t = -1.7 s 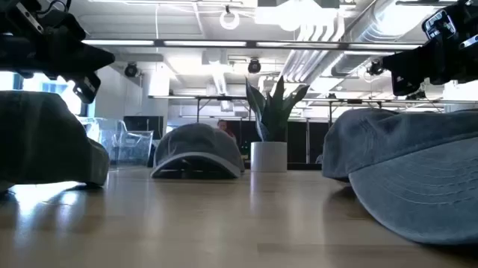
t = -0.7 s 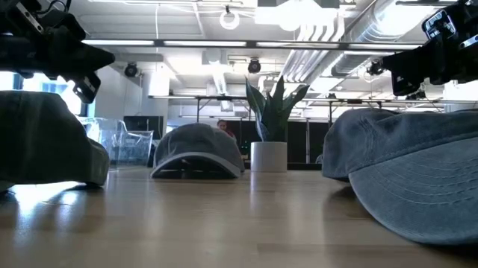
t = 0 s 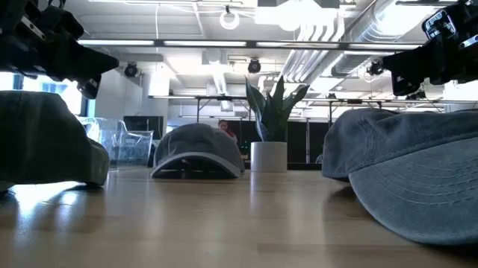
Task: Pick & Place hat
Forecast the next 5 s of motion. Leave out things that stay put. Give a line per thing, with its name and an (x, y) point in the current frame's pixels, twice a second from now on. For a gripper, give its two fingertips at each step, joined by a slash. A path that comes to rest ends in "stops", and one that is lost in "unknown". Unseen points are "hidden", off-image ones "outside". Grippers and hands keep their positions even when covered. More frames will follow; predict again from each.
dark green baseball cap: (41, 139) (41, 139) (41, 139) (41, 139) (41, 139) (41, 139) (41, 139) (41, 134) (41, 107) (55, 84) (88, 67)
robot's left gripper: (119, 67)/(119, 67) (118, 67)/(118, 67) (124, 53)/(124, 53) (157, 23)/(157, 23) outside outside outside (14, 91)/outside outside outside outside
robot's right gripper: (382, 63)/(381, 63) (382, 63)/(381, 63) (382, 63)/(381, 63) (382, 63)/(381, 63) (382, 63)/(381, 63) (382, 63)/(381, 63) (382, 63)/(381, 63) (382, 63)/(381, 63) (382, 63)/(381, 63) (382, 63)/(381, 63) (387, 1)/(387, 2)

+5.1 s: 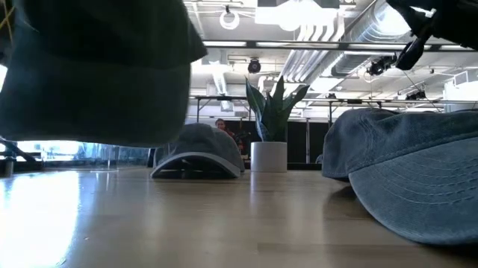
dark green baseball cap: (102, 70) (146, 69) (152, 65) (156, 63) (161, 61) (174, 40) hidden hidden hidden hidden hidden

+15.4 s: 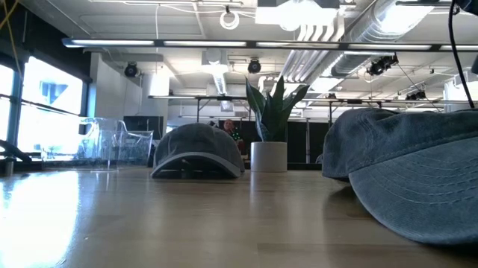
dark green baseball cap: (477, 64) (475, 65) (475, 65) (475, 65) (475, 65) (471, 60) (466, 55) (466, 55) (464, 53) stops
blue-gray denim baseball cap: (411, 171) (411, 171) (411, 171) (411, 171) (411, 171) (406, 172) (399, 173) (399, 173) (397, 173) stops
robot's left gripper: outside outside outside outside outside outside outside (399, 14)/outside outside outside outside

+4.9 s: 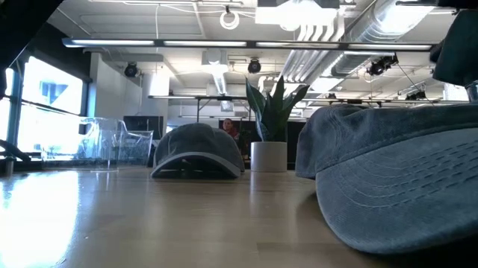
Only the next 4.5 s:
dark green baseball cap: (461, 51) (469, 49) (459, 37) (456, 41) (452, 45) (455, 55) (458, 61) (459, 61) (465, 67) (468, 70)
robot's left gripper: outside outside outside outside outside (438, 21)/(446, 7) (463, 60)/(471, 47) (403, 71)/(411, 61) (458, 92)/(467, 81) (462, 84)/(470, 75)
robot's right gripper: outside outside outside outside/(454, 38) outside outside outside outside outside outside

